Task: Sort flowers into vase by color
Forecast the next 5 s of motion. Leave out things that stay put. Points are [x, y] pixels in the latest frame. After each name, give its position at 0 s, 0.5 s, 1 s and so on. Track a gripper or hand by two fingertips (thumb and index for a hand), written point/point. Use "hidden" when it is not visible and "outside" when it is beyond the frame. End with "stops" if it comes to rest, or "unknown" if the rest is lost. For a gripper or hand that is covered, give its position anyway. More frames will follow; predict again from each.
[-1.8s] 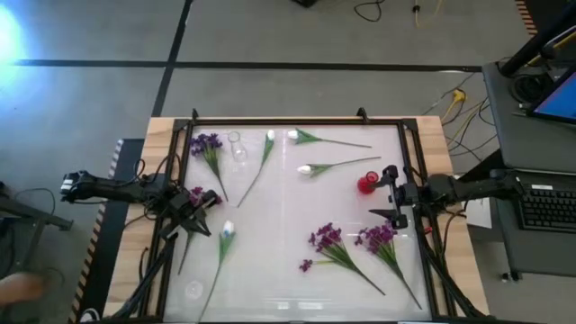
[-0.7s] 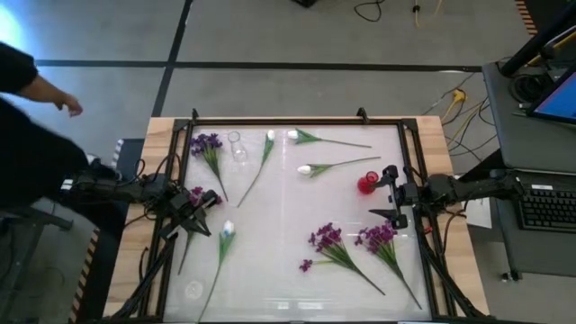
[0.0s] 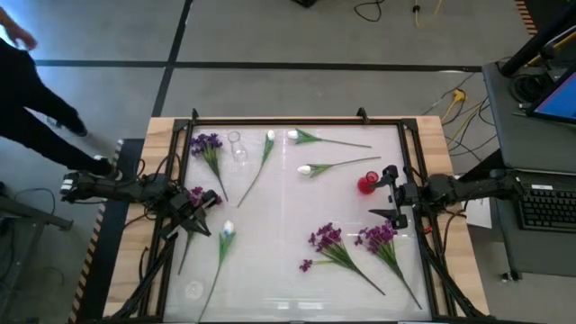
white tulip: [329, 167] [329, 167] [329, 167] [329, 167] [329, 167] [329, 167] [329, 167] [330, 165] [332, 162] [327, 149] [320, 136]
robot's left gripper: [210, 236]/[210, 236] [194, 202]/[194, 202] [179, 201]/[179, 201] [223, 195]/[223, 195] [239, 192]/[239, 192] [246, 190]/[246, 190] [246, 189]/[246, 189] [246, 188]/[246, 188] [246, 182]/[246, 182] stops
robot's right gripper: [367, 212]/[363, 191] [367, 210]/[361, 192] [354, 203]/[351, 187] [346, 198]/[351, 184] [331, 199]/[335, 179] [312, 184]/[318, 164] [318, 175]/[320, 157] [319, 169]/[321, 156] [319, 168]/[319, 167] [306, 142]/[306, 142] [304, 124]/[304, 123]

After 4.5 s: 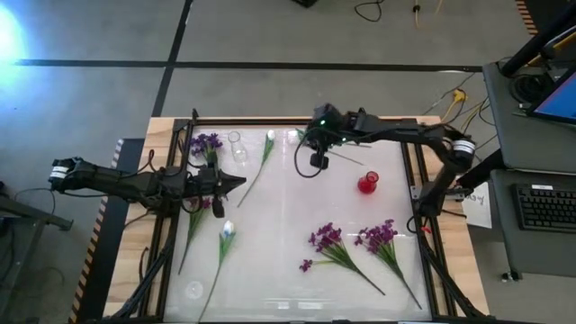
white tulip: [327, 149] [320, 136] [342, 132] [364, 128] [376, 131] [381, 140] [376, 140] [372, 140] [368, 140] stops
robot's left gripper: [246, 181]/[246, 181] [246, 179]/[246, 179] [245, 175]/[245, 175] [246, 177]/[246, 177] [249, 176]/[249, 176] [250, 175]/[250, 175] [250, 175]/[250, 175] [250, 175]/[250, 175] [250, 174]/[250, 174] [245, 176]/[245, 176] [232, 194]/[232, 194]
robot's right gripper: [306, 142]/[306, 142] [304, 124]/[304, 123] [313, 117]/[313, 117] [357, 115]/[357, 115] [377, 117]/[377, 116] [378, 129]/[379, 129] [374, 138]/[374, 137] [371, 143]/[374, 139] [372, 151]/[380, 142] [371, 168]/[378, 160] [371, 189]/[377, 183]

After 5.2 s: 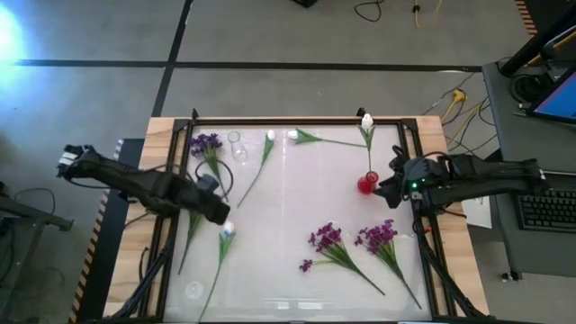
purple flower bunch: [197, 217] [197, 217] [197, 217] [197, 217] [197, 217] [198, 217] [199, 217] [203, 216] [221, 207] [259, 187] [253, 146]
robot's left gripper: [221, 208]/[221, 208] [204, 214]/[207, 215] [194, 218]/[205, 222] [192, 218]/[203, 221] [190, 219]/[201, 223] [188, 218]/[200, 222] [193, 219]/[200, 222] [197, 220]/[197, 221] [220, 210]/[220, 210] [265, 193]/[265, 193] [248, 139]/[248, 139]

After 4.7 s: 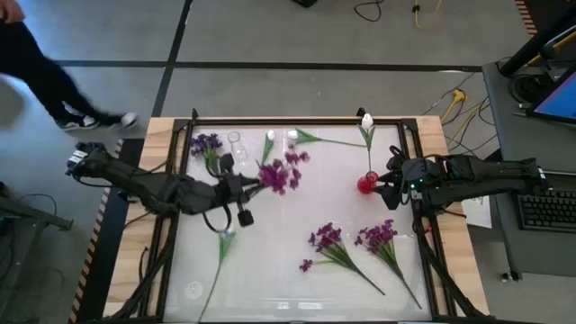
purple flower bunch: [275, 178] [239, 125] [219, 95] [226, 101] [231, 107] [233, 113] [235, 117] stops
robot's left gripper: [268, 179]/[268, 179] [227, 114]/[227, 114] [224, 105]/[224, 105] [230, 111]/[230, 111] [230, 118]/[233, 120] [227, 123]/[235, 128] [223, 130]/[235, 137] [218, 140]/[229, 147] [210, 152]/[222, 158] [215, 172]/[225, 182] [229, 185]/[239, 197]
robot's right gripper: [372, 190]/[377, 181] [368, 187]/[373, 179] [368, 187]/[372, 178] [368, 187]/[372, 178] [368, 187]/[372, 178] [368, 187]/[372, 178] [368, 187]/[372, 178] [367, 187]/[372, 179] [367, 200]/[371, 192] [367, 223]/[372, 215] [357, 238]/[361, 229]

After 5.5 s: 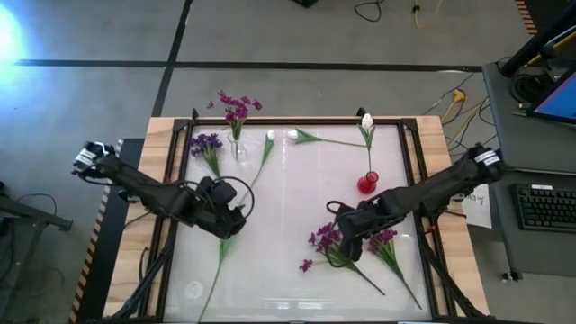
purple flower bunch: [337, 253] [337, 253] [337, 253] [335, 250] [334, 247] [323, 236] [307, 224] [288, 213] [273, 204] [272, 202] [256, 191]
robot's left gripper: [233, 193]/[243, 205] [236, 199]/[246, 212] [235, 199]/[245, 212] [236, 199]/[246, 212] [243, 197]/[252, 210] [249, 204]/[256, 220] [266, 212]/[268, 230] [281, 201]/[285, 217] [286, 201]/[290, 212] [287, 206]/[287, 207] [283, 202]/[283, 202]
robot's right gripper: [344, 245]/[349, 234] [343, 247]/[350, 231] [342, 262]/[349, 246] [337, 262]/[343, 248] [336, 251]/[337, 249] [319, 240]/[319, 238] [299, 228]/[298, 226] [278, 208]/[278, 206] [275, 206]/[275, 204] [275, 206]/[275, 204] [280, 209]/[279, 195]

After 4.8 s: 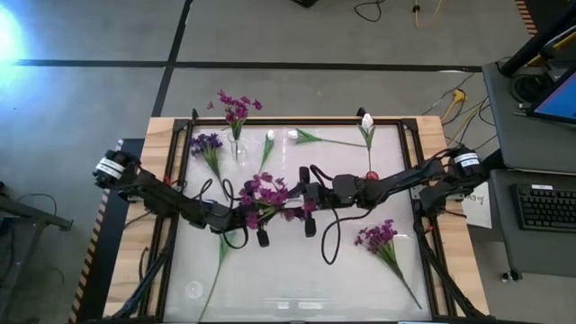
purple flower bunch: [269, 203] [236, 173] [220, 135] [218, 110] [222, 110] [226, 120] [229, 129] stops
human hand: outside outside outside outside outside outside outside outside outside [463, 52]/[469, 59] [430, 24]/[438, 31]
robot's left gripper: [286, 205]/[286, 205] [261, 175]/[261, 175] [231, 128]/[231, 128] [230, 113]/[230, 113] [234, 118]/[234, 118] [231, 120]/[237, 123] [227, 130]/[238, 137] [217, 143]/[229, 150] [212, 161]/[224, 168] [227, 187]/[235, 198] [244, 193]/[252, 205]
robot's right gripper: [276, 208]/[275, 198] [287, 210]/[286, 193] [288, 210]/[287, 194] [288, 210]/[287, 194] [288, 211]/[287, 194] [288, 211]/[287, 194] [289, 212]/[288, 194] [289, 212]/[288, 195] [290, 213]/[289, 196] [308, 226]/[307, 211] [332, 240]/[332, 226]

